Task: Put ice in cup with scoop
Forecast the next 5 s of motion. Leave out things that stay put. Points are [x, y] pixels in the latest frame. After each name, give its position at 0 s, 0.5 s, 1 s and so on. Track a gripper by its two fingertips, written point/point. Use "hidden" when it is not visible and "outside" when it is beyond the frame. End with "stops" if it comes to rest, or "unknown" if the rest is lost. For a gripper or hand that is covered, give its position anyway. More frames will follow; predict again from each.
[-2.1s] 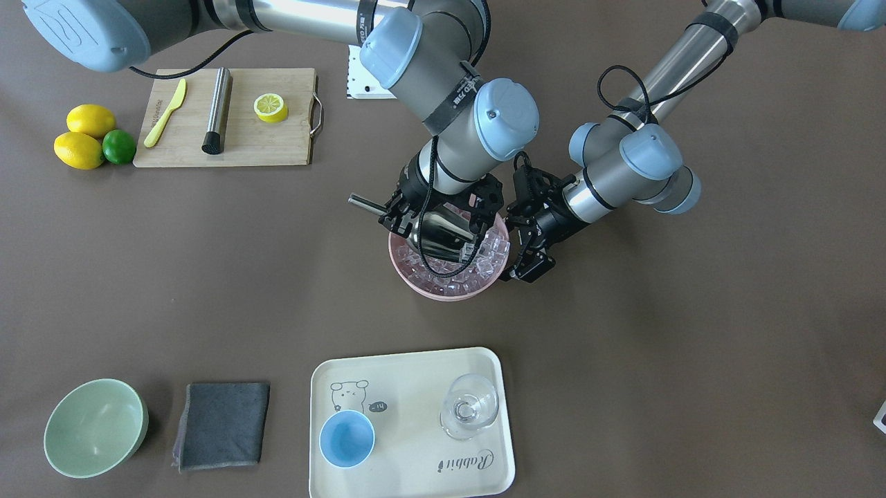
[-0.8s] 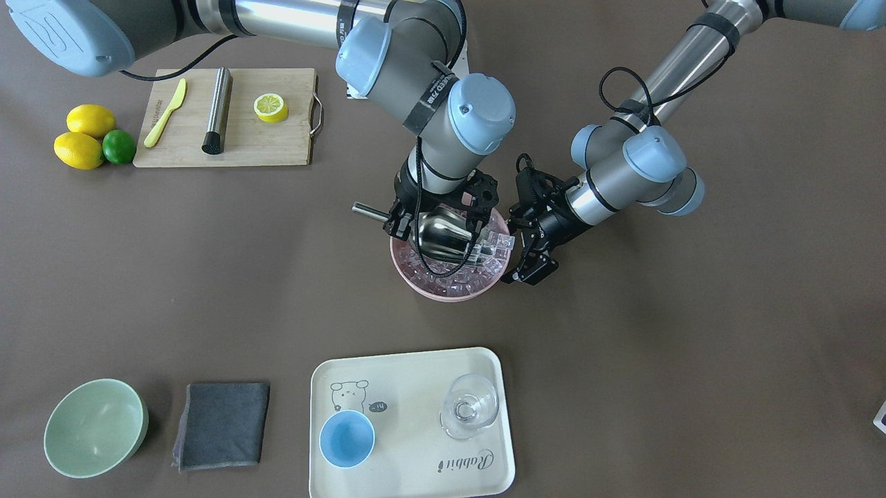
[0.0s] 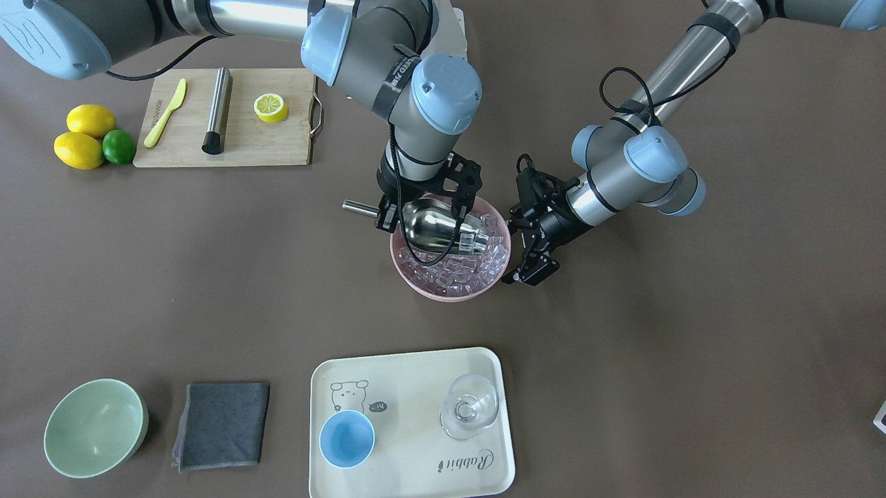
metal scoop: [424, 224] [394, 215] [354, 208] [286, 222] [164, 280] [63, 330] [61, 350] [60, 370] [69, 389] [114, 407] [168, 408]
clear ice cubes: [472, 238] [442, 231] [401, 225] [332, 244] [205, 313] [101, 370] [93, 376] [86, 382] [90, 388] [129, 397] [181, 396]
robot's left gripper: [505, 281]/[499, 241] [505, 281]/[500, 241] [506, 281]/[501, 242] [512, 285]/[506, 245] [533, 296]/[525, 255] [573, 311]/[559, 268] [609, 319]/[589, 274] [642, 320]/[618, 274] [682, 318]/[653, 274] [727, 316]/[691, 277] [780, 314]/[734, 279]
robot's right gripper: [384, 213]/[381, 224] [378, 195]/[376, 206] [345, 172]/[342, 183] [238, 200]/[229, 211] [101, 244]/[87, 253] [54, 280]/[37, 290] [60, 309]/[42, 320] [65, 321]/[45, 332] [67, 332]/[48, 343] [126, 358]/[109, 369] [198, 349]/[184, 360]

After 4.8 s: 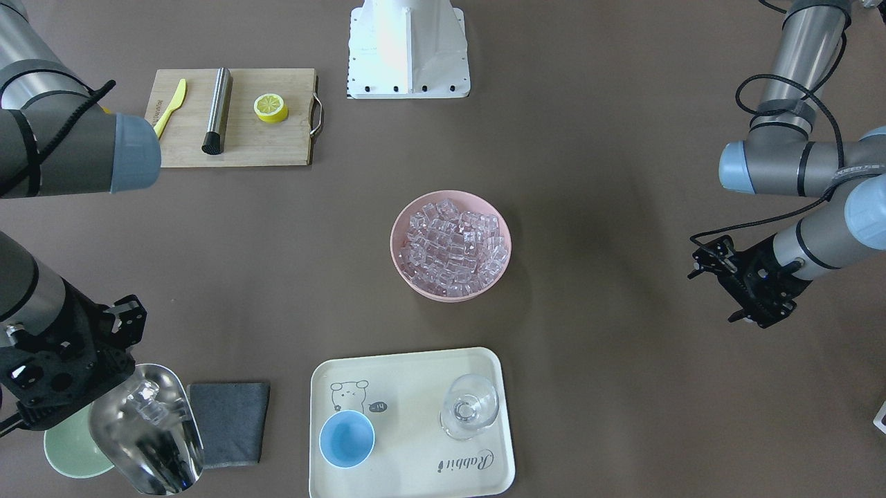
metal scoop: [141, 418] [214, 392] [286, 366] [289, 353] [281, 342] [275, 353] [269, 364] [264, 376] [264, 388] [263, 398] [256, 399]
clear ice cubes: [154, 403] [226, 386] [297, 369] [300, 355] [291, 342] [285, 355] [279, 368] [275, 378] hidden hidden hidden
robot's left gripper: [759, 317]/[717, 280] [822, 303]/[768, 273] [870, 284]/[811, 260] outside/[834, 264] [883, 263]/[829, 266] [877, 263]/[825, 264] [876, 258]/[825, 257] stops
robot's right gripper: [173, 352]/[158, 363] [225, 339]/[212, 350] [256, 318]/[245, 329] [251, 297]/[240, 307] [242, 292]/[231, 303] [221, 306]/[209, 317] [220, 319]/[207, 331] [223, 329]/[210, 341] [213, 343]/[200, 355] [217, 349]/[205, 363] [194, 356]/[183, 371]

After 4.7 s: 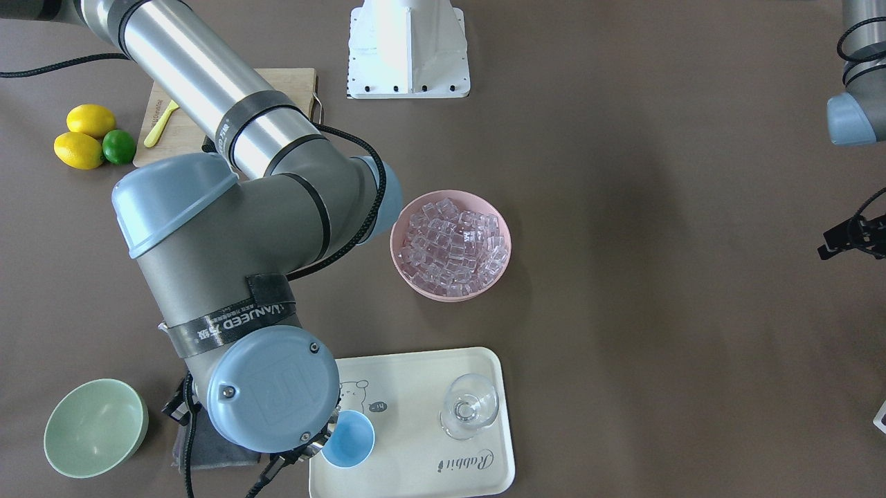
metal scoop: [263, 398] [253, 400] [242, 401] [243, 402] [246, 403] [233, 397] [199, 379] [19, 279] hidden hidden hidden
robot's left gripper: [875, 254]/[824, 255] [874, 256]/[824, 257] [873, 257]/[824, 258] [873, 257]/[823, 258] [873, 257]/[824, 257] [873, 257]/[823, 257] [871, 240]/[824, 239] [883, 207]/[836, 206] outside/[859, 192] outside/[868, 187] outside/[869, 187]
robot's right gripper: [210, 351]/[199, 366] [188, 358]/[177, 373] [193, 360]/[182, 375] [202, 359]/[192, 375] [199, 361]/[190, 378] [194, 358]/[185, 375] [100, 307]/[87, 322] outside outside outside [0, 223]/outside

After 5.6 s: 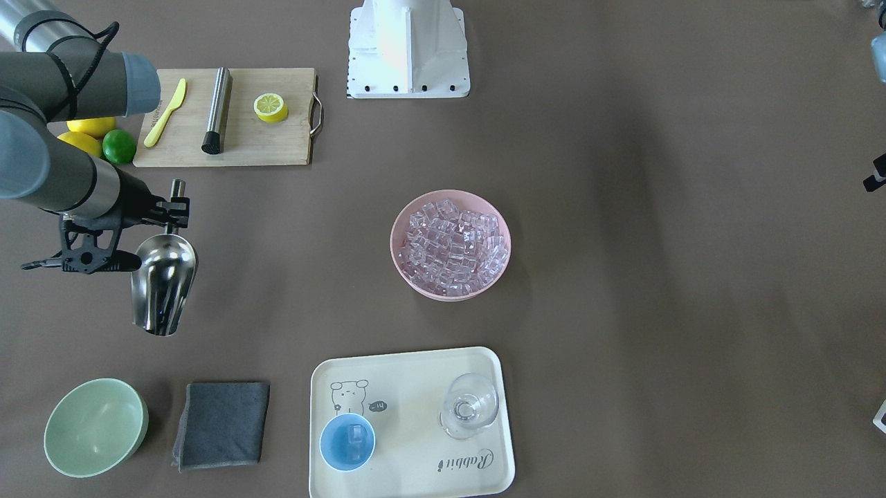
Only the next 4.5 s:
metal scoop: [165, 270] [187, 269] [193, 271] [200, 274] [204, 274] stops
robot's right gripper: [184, 223]/[171, 223] [205, 229]/[192, 230] [210, 232]/[198, 233] [218, 229]/[205, 230] [231, 218]/[191, 222] [196, 221]/[143, 224] [75, 226]/[16, 231] outside outside outside

